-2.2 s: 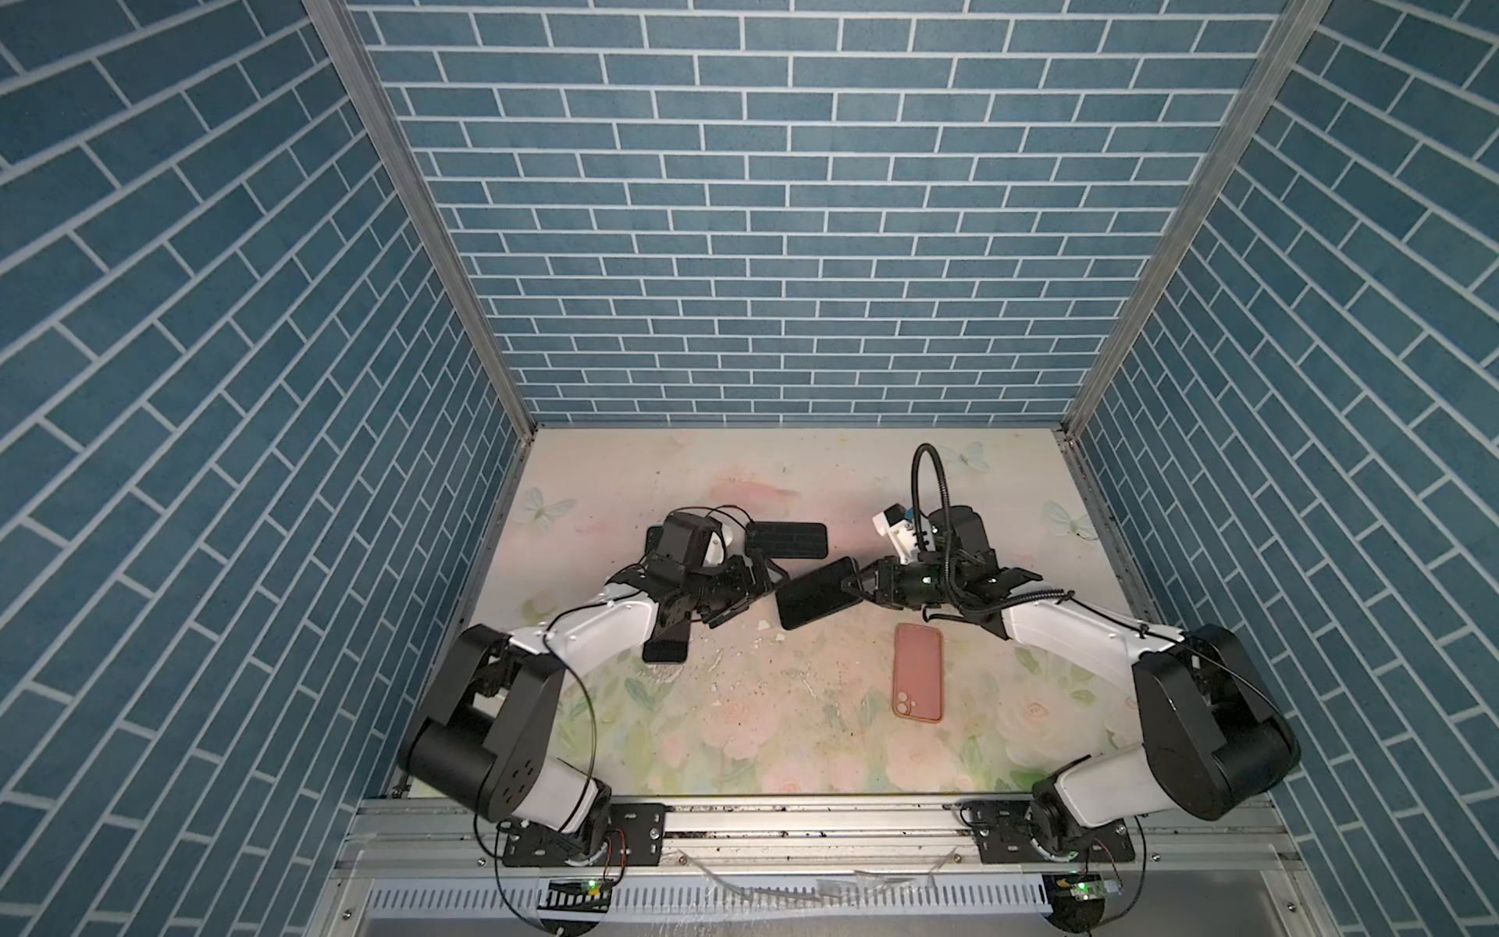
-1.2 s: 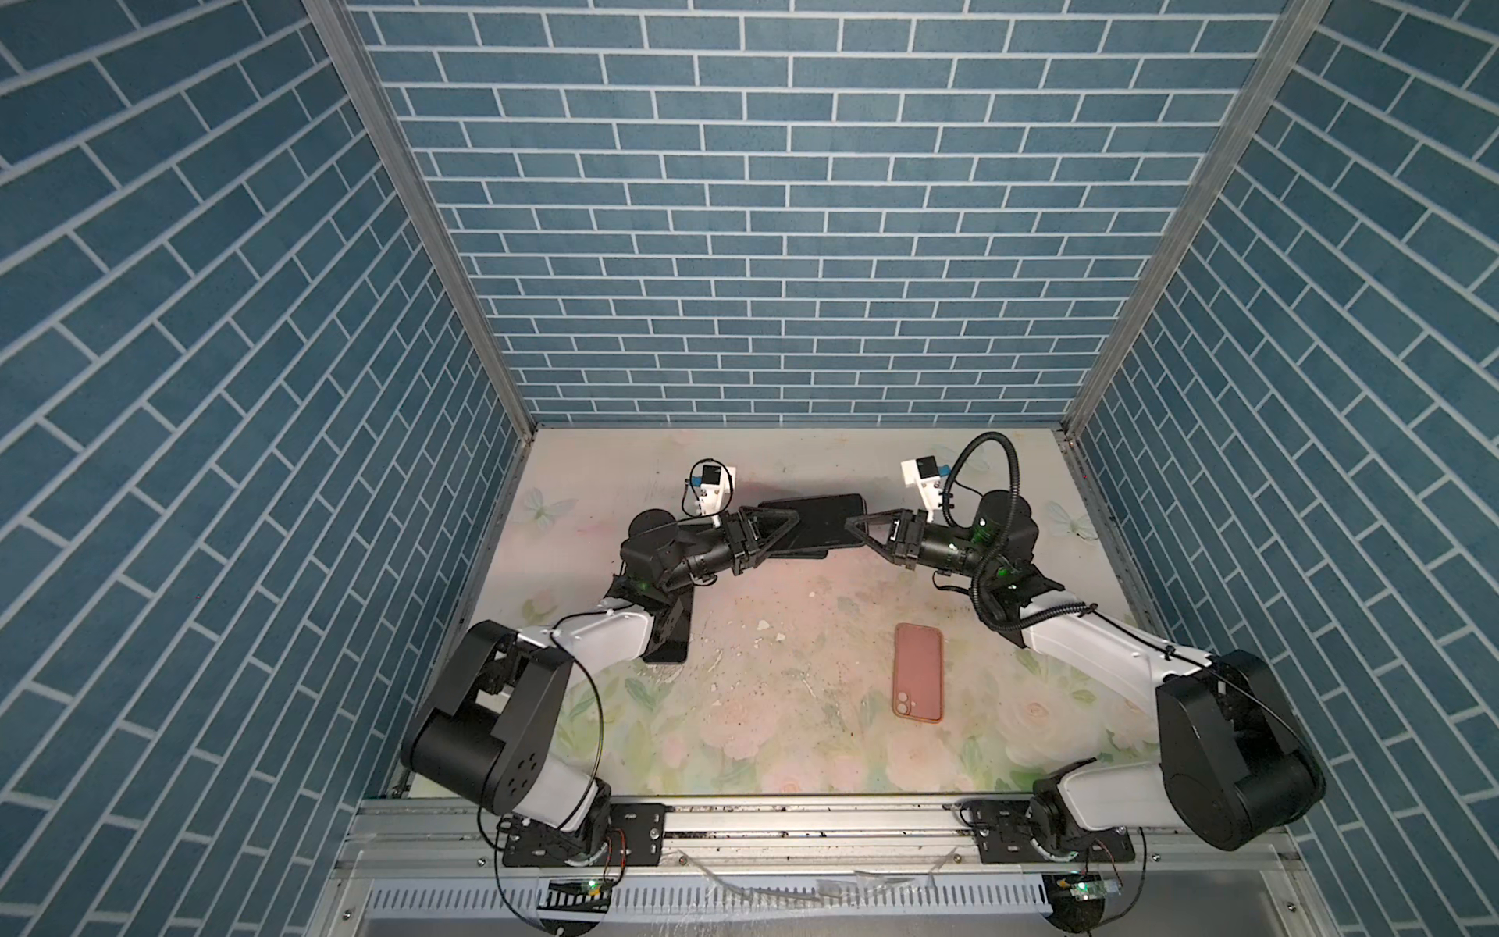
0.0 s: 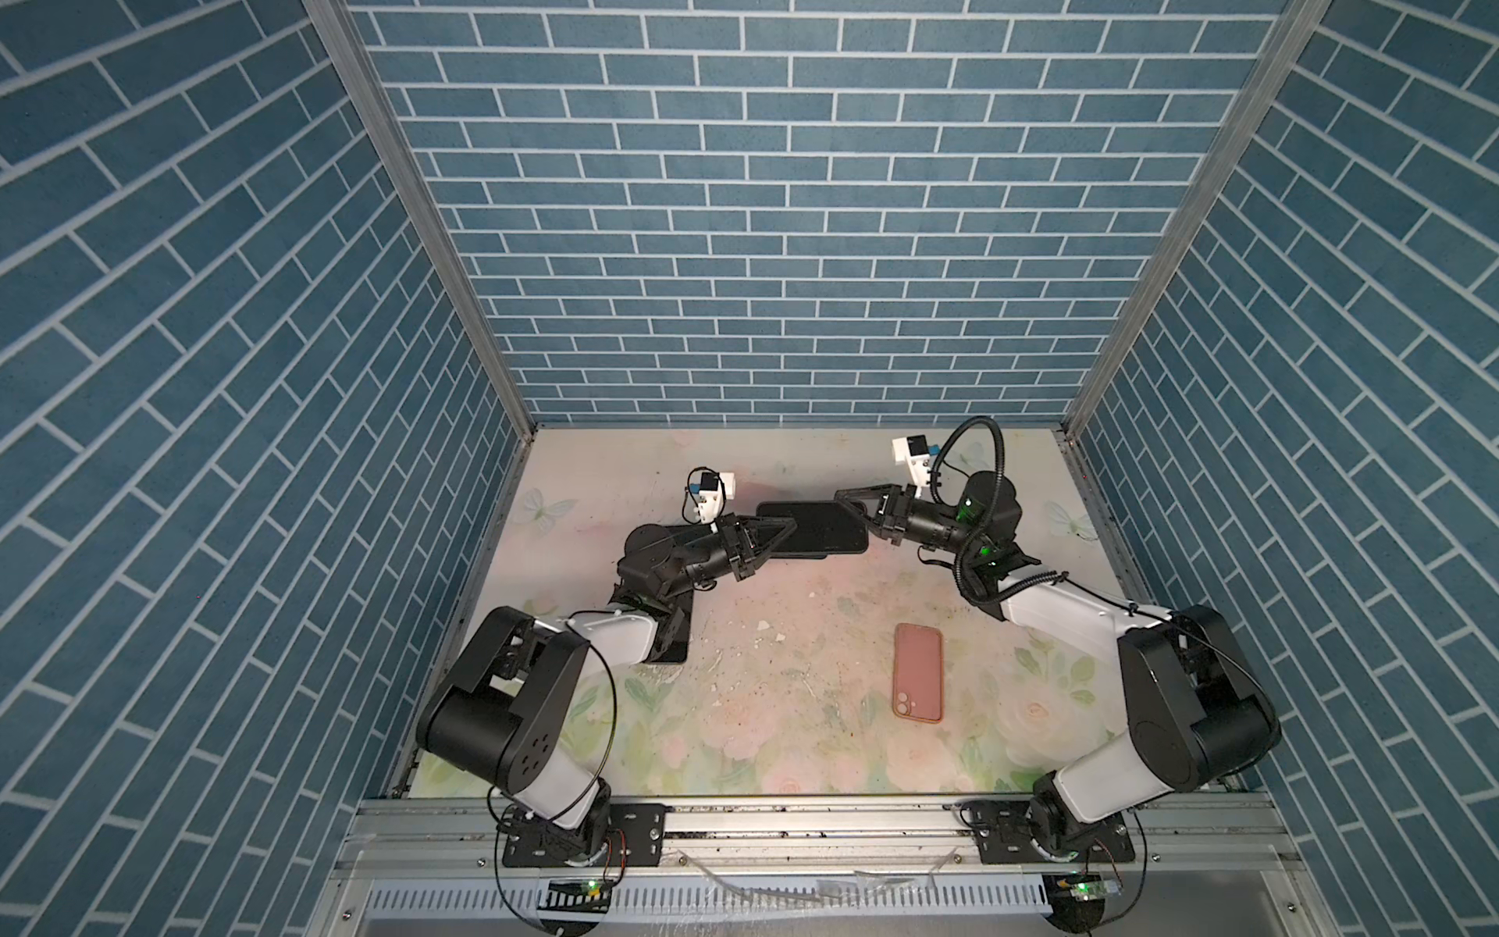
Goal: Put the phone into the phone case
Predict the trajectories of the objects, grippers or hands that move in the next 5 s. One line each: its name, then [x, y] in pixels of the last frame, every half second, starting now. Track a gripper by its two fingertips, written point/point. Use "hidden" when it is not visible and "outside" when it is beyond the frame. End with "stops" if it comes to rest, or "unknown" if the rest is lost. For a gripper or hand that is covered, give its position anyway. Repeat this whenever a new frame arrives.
black phone in dark case: [813, 527] [814, 531] [814, 537] [813, 560] [776, 574] [748, 580] [739, 583] stops
robot's left gripper: [795, 526]/[795, 524] [797, 530]/[797, 527] [798, 533]/[798, 530] [716, 523]/[760, 509] [653, 555]/[710, 542] [650, 558]/[708, 549] [649, 560]/[708, 551] [649, 563]/[707, 554] [635, 589]/[696, 576] [622, 649]/[685, 638] [632, 657]/[692, 650]
robot's right gripper: [836, 496]/[836, 497] [841, 514]/[845, 517] [845, 533]/[846, 535] [847, 550]/[848, 552] [791, 564]/[794, 566] [767, 572]/[770, 574] [761, 581]/[767, 584] [758, 589]/[773, 595] [771, 590]/[798, 595] [784, 582]/[811, 583] [786, 613]/[810, 612]

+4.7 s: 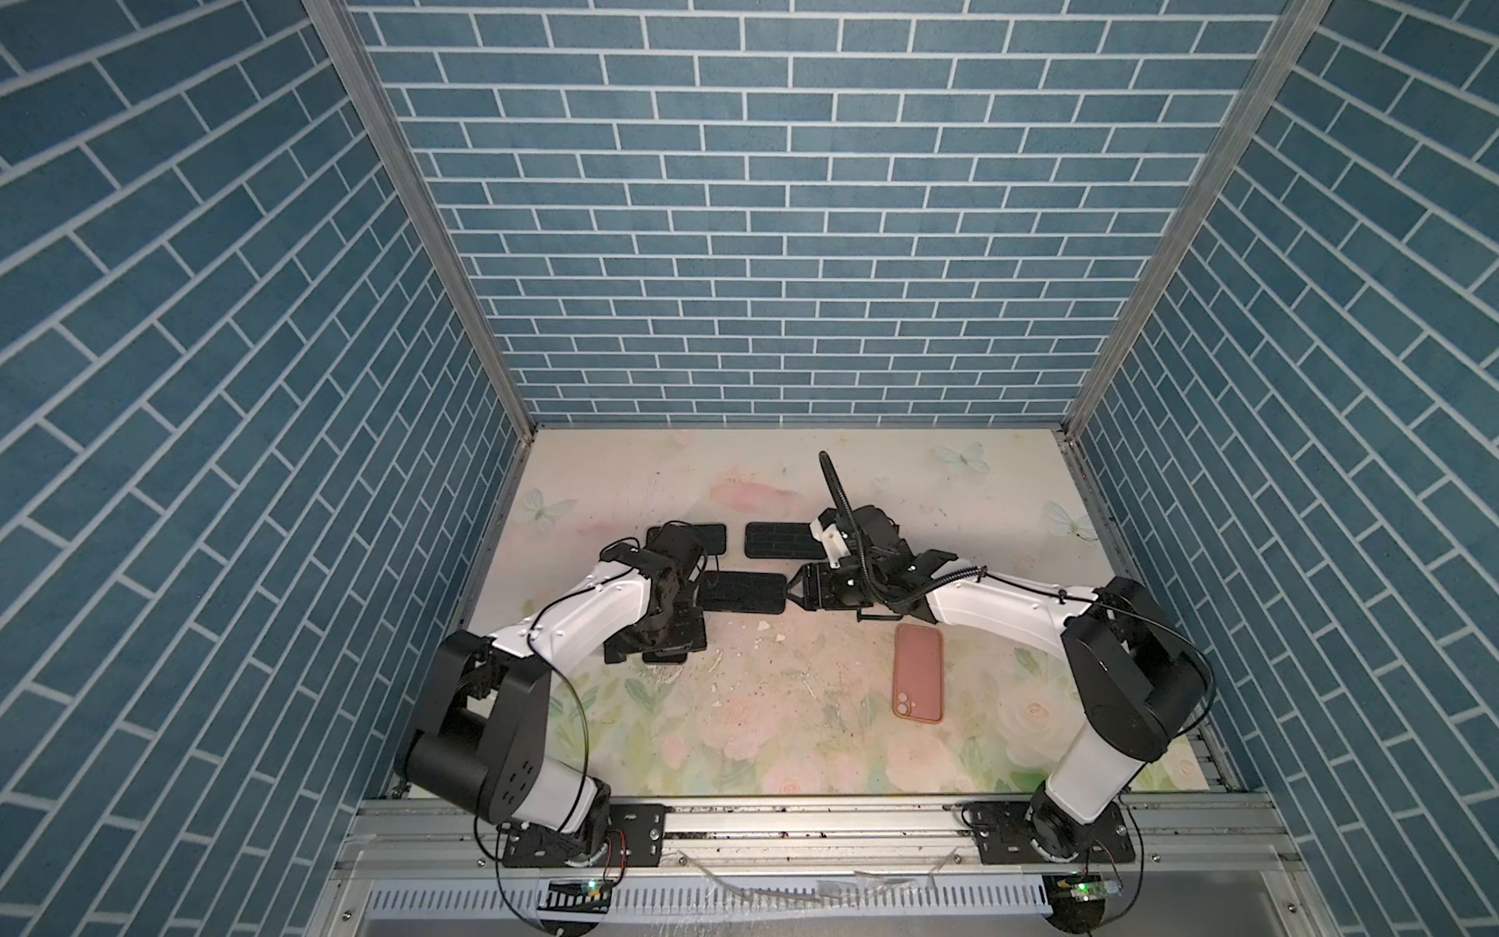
black phone: [670, 621] [670, 621] [666, 621] [659, 623] [658, 623] [658, 623] [658, 621] [667, 625] [691, 616] [707, 608] [721, 601]
robot's left gripper: [627, 656]/[689, 647] [635, 650]/[693, 644] [651, 634]/[691, 631] [644, 640]/[680, 634] [627, 638]/[687, 635] [627, 642]/[681, 635] [636, 633]/[678, 628] [645, 636]/[687, 628] [674, 627]/[714, 621] [693, 614]/[733, 612] [706, 607]/[746, 607]
robot's right gripper: [785, 592]/[811, 592] [783, 621]/[807, 620] [783, 624]/[806, 624] [799, 597]/[822, 599] [815, 571]/[837, 576] [818, 570]/[840, 574] [828, 569]/[849, 572] [829, 567]/[850, 571] [783, 554]/[801, 560] [734, 577]/[751, 584] [719, 582]/[727, 586]

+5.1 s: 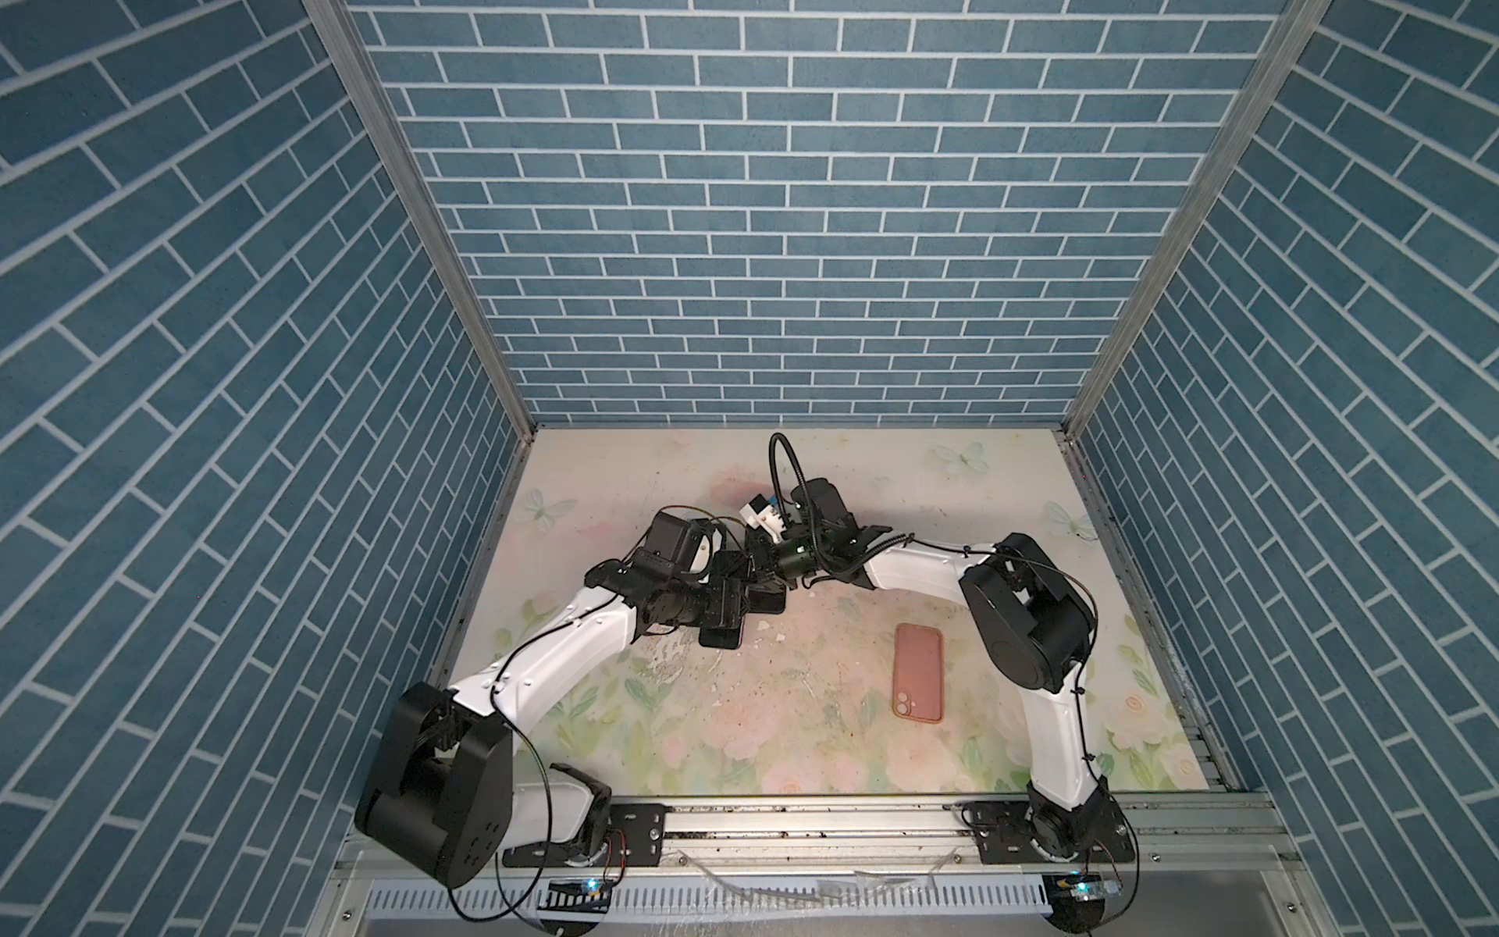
black phone: [724, 600] [764, 577] [814, 565] [847, 565] [855, 557] [854, 545] [846, 541] [848, 572] [856, 604] stops
robot's left gripper: [708, 606]/[747, 607] [707, 597]/[753, 599] [728, 598]/[770, 594] [782, 608]/[804, 593] [838, 592]/[846, 585] [845, 572]/[847, 570] [834, 566]/[836, 566] [827, 610]/[830, 610] [833, 618]/[835, 618] [839, 612]/[840, 612] [830, 595]/[837, 594]
robot's right gripper: [718, 580]/[724, 583] [734, 568]/[737, 569] [816, 538]/[818, 538] [863, 541]/[864, 541] [869, 538]/[870, 538] [871, 525]/[871, 526] [887, 532]/[889, 537] [875, 586]/[877, 581] [873, 574]/[872, 572] [873, 582]/[871, 579] [873, 585]/[872, 584]

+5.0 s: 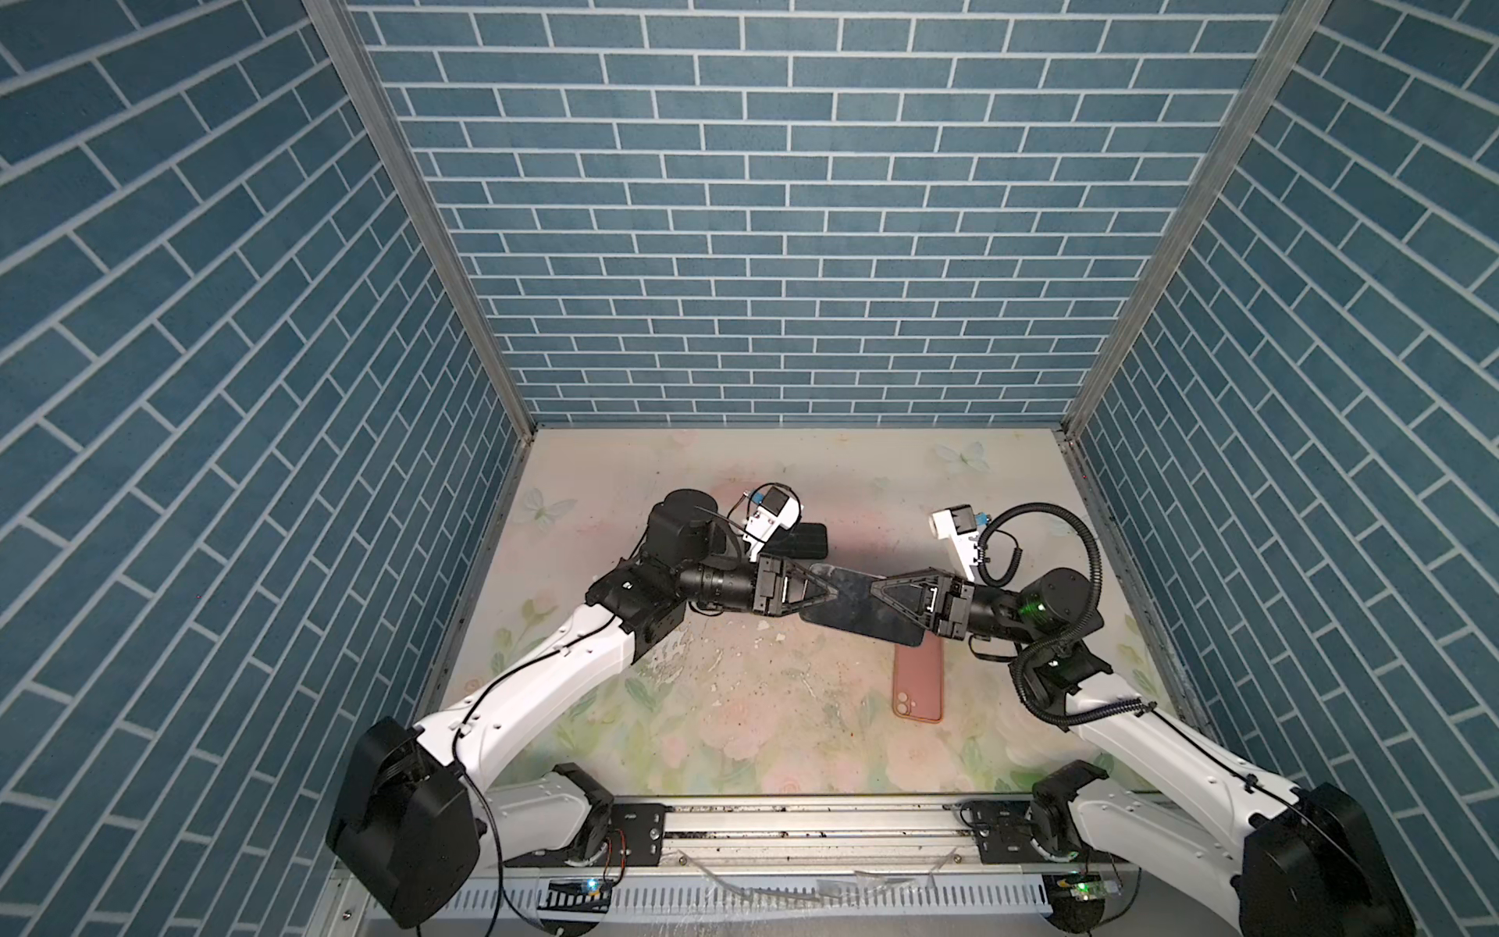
black phone: [862, 604] [909, 574] [1010, 617] [1064, 652] [1073, 663] [1075, 663] [1075, 663] [1017, 642] [957, 632] [931, 630] [909, 633]
pink phone case: [918, 672] [918, 672] [918, 672] [918, 672] [918, 672] [918, 670] [933, 666] [862, 648] [809, 655] stops
robot's left gripper: [830, 595]/[837, 594] [782, 574]/[813, 579] [813, 562]/[852, 589] [888, 586]/[916, 623] [908, 597]/[932, 629] [911, 605]/[930, 631] [917, 621]/[920, 625] [823, 614]/[826, 615] [752, 655]/[755, 655] [756, 644]/[761, 644] [747, 625]/[778, 622]
robot's right gripper: [873, 585]/[872, 584] [920, 556]/[922, 556] [1020, 604]/[1024, 606] [1070, 634]/[1075, 636] [1075, 642]/[1079, 644] [1077, 642]/[1081, 644] [1078, 643]/[1083, 645] [1029, 627]/[1033, 628] [958, 611]/[961, 612] [935, 614]/[937, 615] [915, 618]/[917, 619]

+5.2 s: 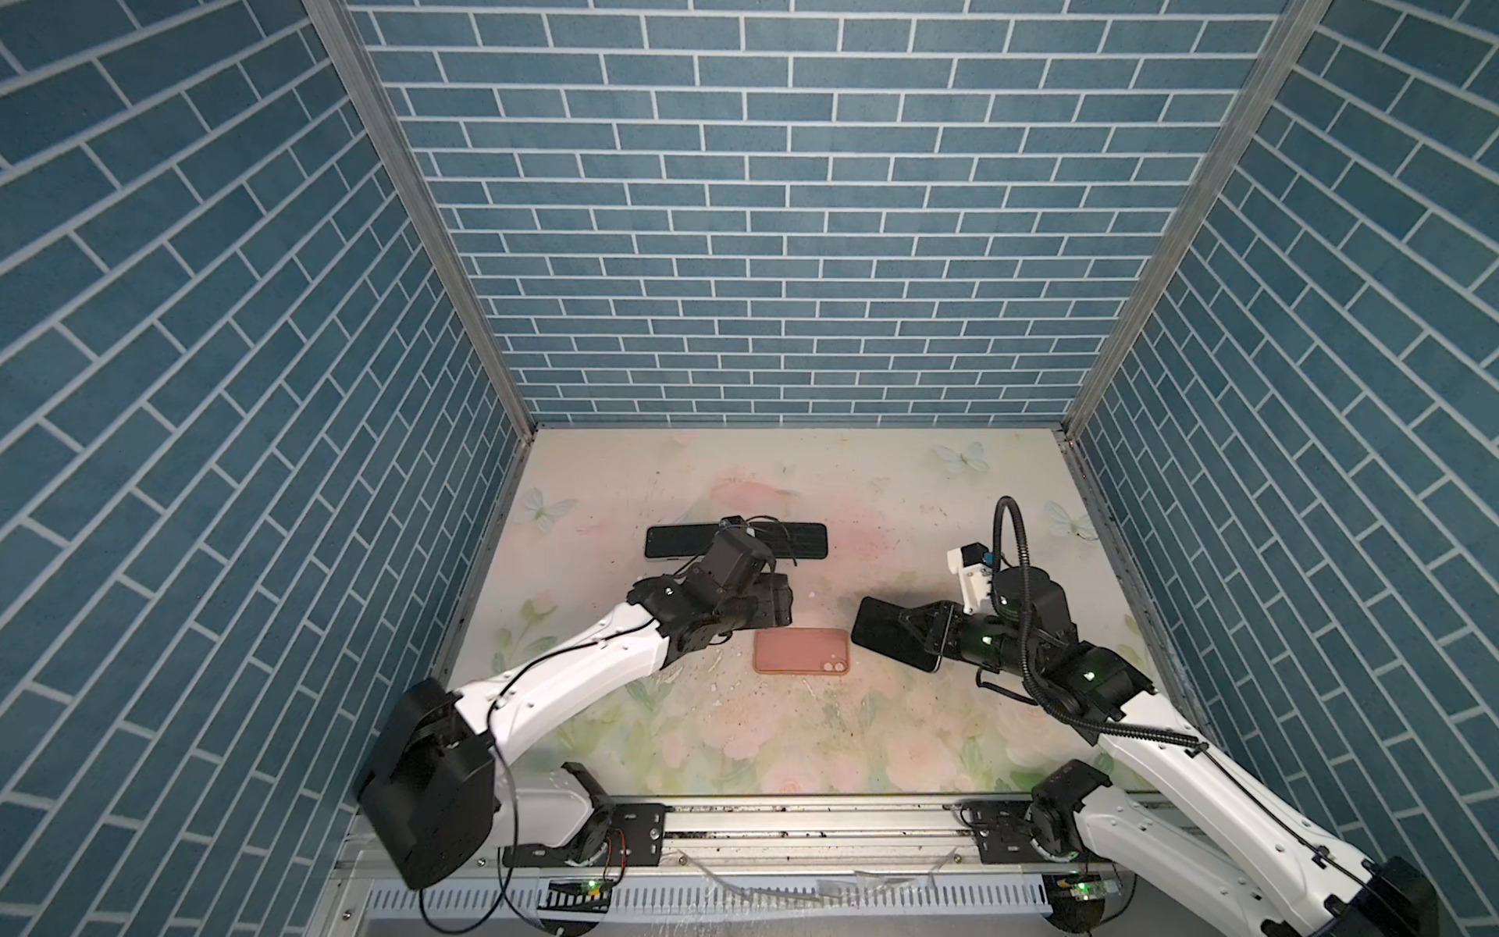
black phone: [899, 635] [843, 637] [813, 642] stops
robot's left gripper: [741, 601]/[790, 597] [721, 644]/[767, 628] [736, 657]/[777, 636] [739, 662]/[778, 638] stops
robot's right gripper: [901, 617]/[903, 618] [845, 623]/[847, 624] [815, 628]/[817, 629] [803, 638]/[805, 639] [808, 630]/[810, 632] [799, 630]/[800, 631] [793, 630]/[794, 631] [801, 628]/[813, 632] [805, 612]/[826, 616] [816, 616]/[840, 617] [830, 626]/[851, 626]

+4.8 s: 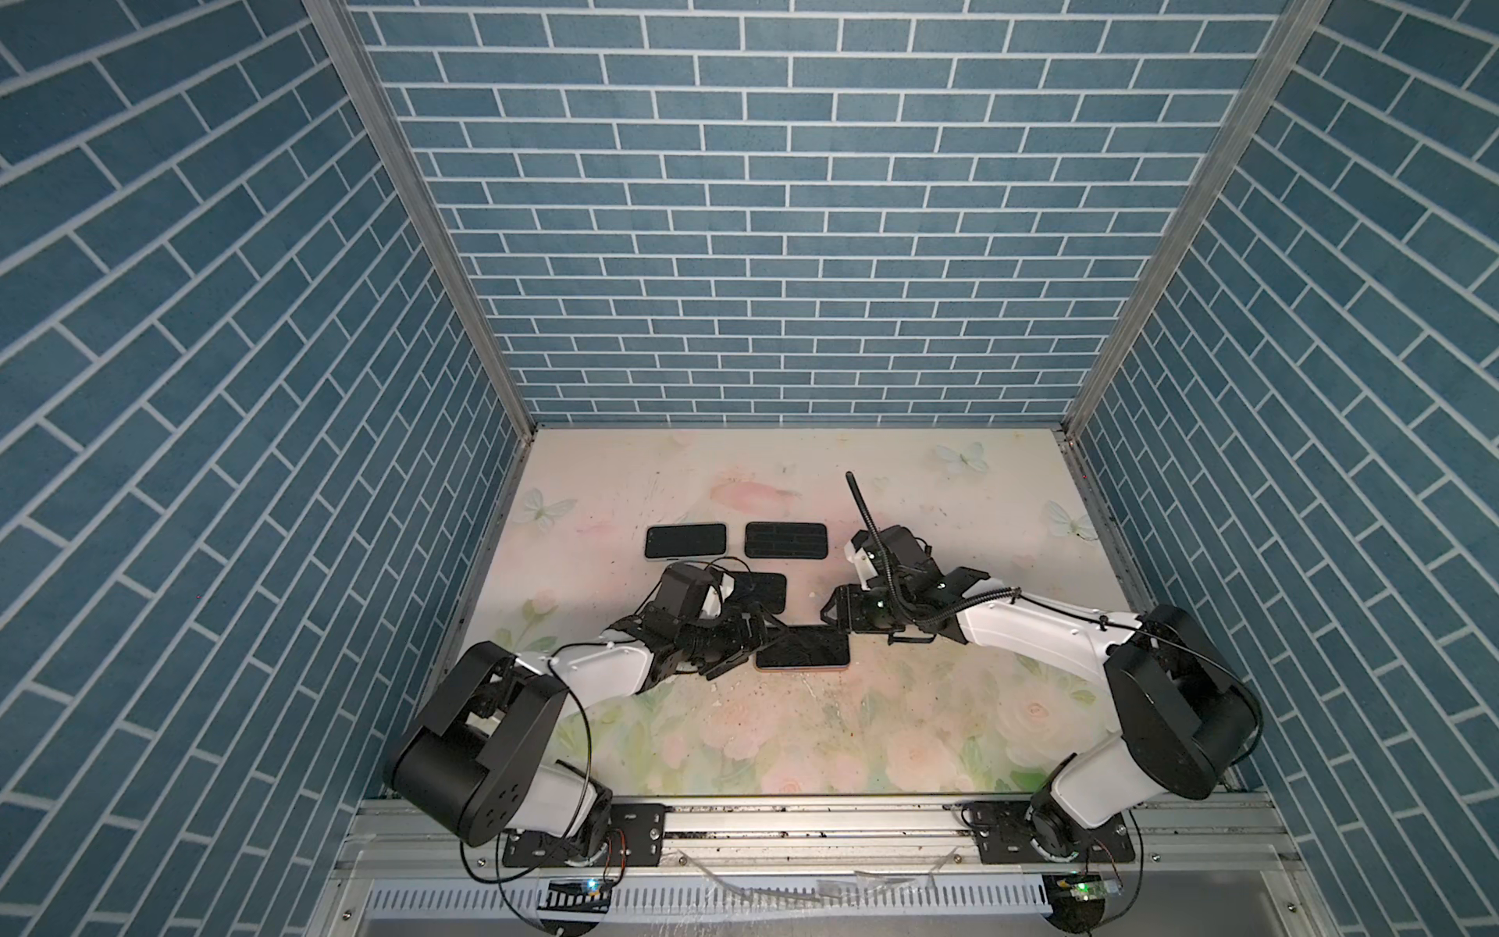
robot's right gripper: [822, 616]/[846, 617] [836, 642]/[852, 641] [828, 653]/[846, 649] [826, 640]/[843, 637] [828, 652]/[849, 647] [830, 654]/[848, 650] [831, 649]/[855, 648] [822, 632]/[840, 634] [818, 635]/[828, 636] [827, 635]/[830, 636] [839, 626]/[842, 627]

